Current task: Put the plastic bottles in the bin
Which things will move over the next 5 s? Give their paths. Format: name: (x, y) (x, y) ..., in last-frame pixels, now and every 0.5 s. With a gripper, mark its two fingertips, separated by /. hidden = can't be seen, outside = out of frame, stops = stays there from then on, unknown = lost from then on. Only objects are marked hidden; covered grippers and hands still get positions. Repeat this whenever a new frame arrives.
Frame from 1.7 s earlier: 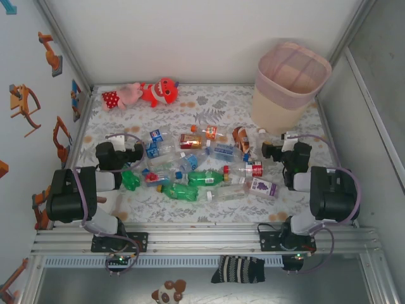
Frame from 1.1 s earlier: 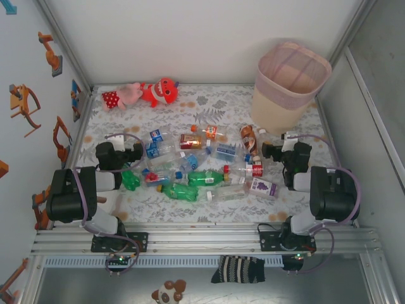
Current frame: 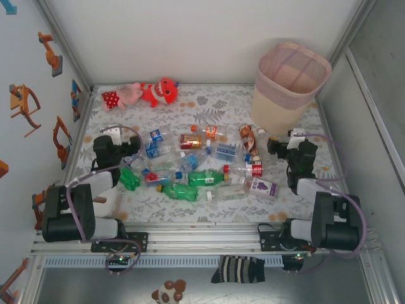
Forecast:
green bottle with yellow cap: (126, 176) (126, 176) (126, 176) (126, 176) (125, 175) (125, 174) (131, 154) (150, 142) (175, 134) (187, 132) (225, 106)
robot's left gripper: (114, 137)/(135, 137) (110, 141)/(131, 135) (104, 161)/(122, 149) (109, 165)/(117, 157) (109, 166)/(116, 160) (109, 161)/(113, 157) (108, 135)/(113, 132) (147, 110)/(151, 112) (171, 102)/(174, 107) (187, 104)/(189, 110) (182, 100)/(188, 114)
robot's right gripper: (273, 137)/(294, 137) (278, 139)/(296, 144) (277, 144)/(294, 149) (277, 144)/(294, 149) (277, 143)/(294, 149) (279, 141)/(296, 146) (273, 130)/(289, 133) (229, 132)/(240, 124) (192, 142)/(200, 124) (181, 143)/(185, 126) (182, 141)/(186, 127)

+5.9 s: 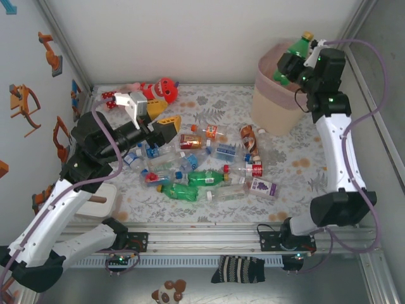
green bottle with yellow cap: (293, 59) (300, 69) (312, 77) (301, 81) (285, 84) (275, 89) (275, 98) hidden hidden hidden hidden
beige bin with pink liner: (289, 89) (289, 89) (288, 95) (289, 98) stops
robot's left gripper: (167, 103)/(179, 118) (169, 107)/(181, 120) (171, 107)/(184, 120) (172, 107)/(185, 120) (170, 109)/(183, 120) (169, 111)/(183, 122) (169, 115)/(183, 123) (164, 120)/(179, 126) (153, 129)/(168, 130) (141, 148)/(156, 143) (124, 163)/(135, 154)
robot's right gripper: (281, 58)/(292, 64) (290, 67)/(300, 74) (304, 78)/(315, 84) (307, 81)/(318, 86) (272, 79)/(282, 82) (263, 100)/(273, 101) (259, 113)/(269, 114) (258, 110)/(271, 112) (271, 92)/(287, 93) (275, 95)/(292, 95) (272, 111)/(290, 111)

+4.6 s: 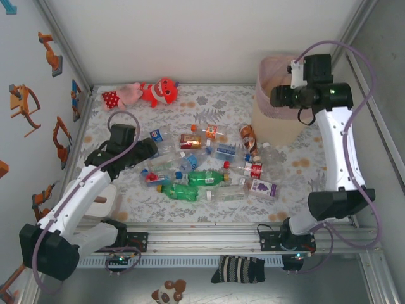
clear bottle with blue label: (135, 163) (135, 163) (135, 163) (135, 163) (136, 153) (138, 136) (164, 135) (183, 134) (187, 134) (189, 132) (225, 104)
robot's left gripper: (138, 152)/(152, 146) (122, 164)/(133, 155) (118, 155)/(130, 144) (123, 158)/(133, 150) (118, 149)/(128, 142) (127, 121)/(136, 117) (161, 107)/(165, 113) (186, 114)/(186, 127) (189, 112)/(190, 125) (185, 108)/(189, 127) (164, 109)/(175, 128)
robot's right gripper: (274, 98)/(292, 98) (272, 112)/(290, 112) (270, 112)/(288, 112) (271, 113)/(289, 112) (269, 112)/(287, 112) (246, 112)/(262, 110) (207, 123)/(217, 115) (188, 143)/(190, 126) (180, 142)/(182, 131) (180, 140)/(182, 131) (203, 113)/(210, 105)

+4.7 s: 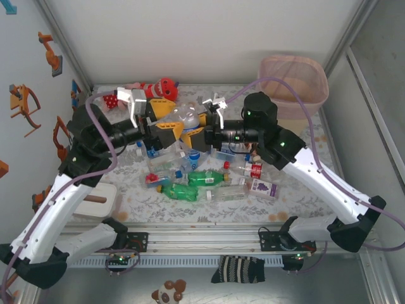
clear bottle with blue label: (190, 131) (247, 86) (284, 62) (285, 79) hidden hidden hidden hidden hidden hidden hidden
robot's left gripper: (175, 106)/(183, 126) (163, 112)/(175, 130) (161, 117)/(173, 133) (159, 120)/(173, 135) (162, 121)/(176, 134) (163, 121)/(177, 133) (163, 122)/(177, 133) (162, 126)/(177, 135) (161, 141)/(175, 153) (155, 162)/(164, 176) (142, 172)/(149, 190)
robot's right gripper: (183, 136)/(186, 127) (234, 88)/(243, 83) (280, 54)/(291, 54) (279, 79)/(288, 81) (272, 101)/(280, 102) (267, 111)/(276, 112) (266, 109)/(278, 111) (274, 95)/(287, 96) (284, 79)/(300, 80) (284, 91)/(301, 92) (283, 98)/(300, 98)

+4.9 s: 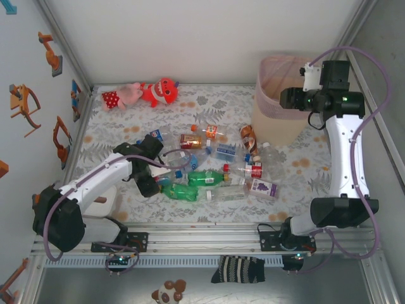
blue-capped bottle with red flower label: (161, 177) (161, 177) (161, 174) (163, 165) (165, 156) (179, 135) (187, 131) (193, 129) (196, 129) (214, 112) (259, 78)
robot's left gripper: (144, 173)/(151, 190) (143, 170)/(150, 186) (147, 177)/(151, 187) (147, 176)/(151, 185) (154, 162)/(159, 172) (178, 142)/(182, 153) (194, 137)/(195, 151) (200, 138)/(200, 152) (200, 137)/(200, 154) (190, 133)/(194, 156) (176, 127)/(187, 145)
robot's right gripper: (283, 98)/(300, 98) (282, 99)/(299, 99) (283, 100)/(300, 100) (284, 100)/(302, 99) (278, 100)/(294, 99) (245, 104)/(256, 94) (215, 124)/(218, 104) (191, 134)/(192, 115) (189, 133)/(190, 118) (195, 124)/(200, 110) (253, 67)/(265, 62)

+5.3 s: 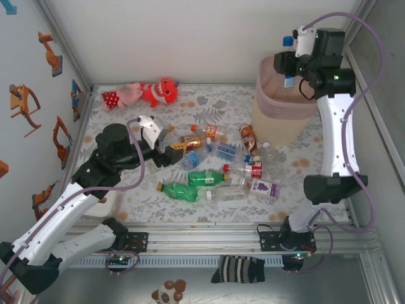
blue-capped bottle with red flower label: (289, 63) (301, 83) hidden hidden hidden hidden hidden hidden hidden hidden hidden
robot's left gripper: (174, 128)/(186, 145) (176, 130)/(188, 146) (177, 130)/(188, 147) (175, 132)/(187, 149) (171, 134)/(184, 150) (160, 140)/(172, 153) (161, 148)/(170, 159) (161, 154)/(169, 164) (162, 158)/(169, 167) (155, 167)/(162, 175) (153, 169)/(158, 175)
robot's right gripper: (277, 58)/(291, 57) (291, 81)/(304, 81) (285, 105)/(296, 105) (280, 115)/(293, 116) (283, 107)/(298, 108) (291, 90)/(307, 91) (294, 88)/(312, 90) (292, 99)/(310, 101) (291, 99)/(308, 101) stops

